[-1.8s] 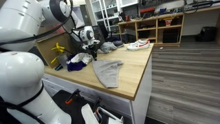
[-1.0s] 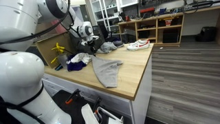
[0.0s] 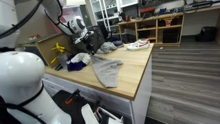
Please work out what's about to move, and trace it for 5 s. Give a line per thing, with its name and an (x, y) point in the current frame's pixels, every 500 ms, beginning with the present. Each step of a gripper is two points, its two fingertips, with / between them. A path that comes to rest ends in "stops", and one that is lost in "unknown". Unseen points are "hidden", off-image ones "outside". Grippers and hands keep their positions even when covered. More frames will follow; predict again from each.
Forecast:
gripper: (93, 55)/(93, 55) (94, 57)/(94, 57) (96, 61)/(95, 61) (96, 60)/(96, 61) (97, 60)/(96, 60) (97, 61)/(97, 61) (99, 62)/(98, 62) (99, 63)/(98, 63) (101, 63)/(100, 63) (101, 62)/(100, 63) (103, 59)/(97, 63)

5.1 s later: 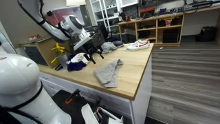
gray towel: (108, 74) (108, 74) (108, 74) (108, 74) (108, 74) (106, 73) (103, 72) (101, 70) (101, 69) (104, 70) (104, 69)
gripper: (103, 59)/(96, 63) (101, 58)/(92, 61) (100, 62)/(96, 63) (98, 67)/(97, 67) (97, 70)/(97, 70) (96, 70)/(96, 70) (94, 67)/(94, 67) (95, 64)/(95, 64) (100, 62)/(100, 62) (105, 62)/(105, 62) (109, 61)/(109, 61)

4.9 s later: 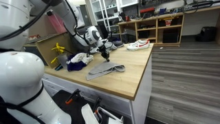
gripper: (109, 61)/(109, 61) (111, 58)/(111, 58) (104, 57)/(103, 57) (94, 59)/(90, 59) (92, 62)/(85, 64) (91, 66)/(83, 68) (90, 72)/(83, 74) (94, 72)/(86, 76) (96, 69)/(89, 73) (95, 69)/(90, 73) (94, 70)/(93, 71)

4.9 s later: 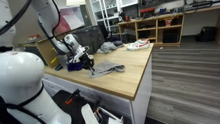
gray towel: (106, 69) (104, 67) (103, 65) (103, 65) (105, 66) (107, 67) (108, 67) (109, 67) (109, 67) (110, 67) (111, 68)
gripper: (94, 71)/(92, 72) (92, 66)/(91, 67) (91, 60)/(91, 60) (94, 59)/(93, 59) (99, 60)/(98, 60) (105, 61)/(105, 61) (108, 62)/(107, 62) (109, 61)/(109, 61) (110, 61)/(110, 61) (112, 63)/(112, 63) (115, 65)/(115, 65)

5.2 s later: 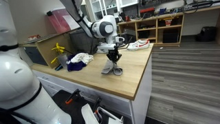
gripper: (116, 65)/(115, 65) (119, 64)/(114, 64) (120, 48)/(113, 50) (109, 48)/(103, 49) (105, 59)/(103, 59) (110, 63)/(110, 63) (111, 67)/(111, 67) (114, 69)/(114, 69) (116, 71)/(115, 71) (116, 71)/(116, 71) (114, 63)/(114, 63)

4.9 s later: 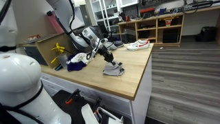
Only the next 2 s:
gripper: (115, 65)/(115, 65) (106, 55)/(105, 55) (99, 54)/(95, 55) (97, 50)/(90, 51) (97, 45)/(90, 46)

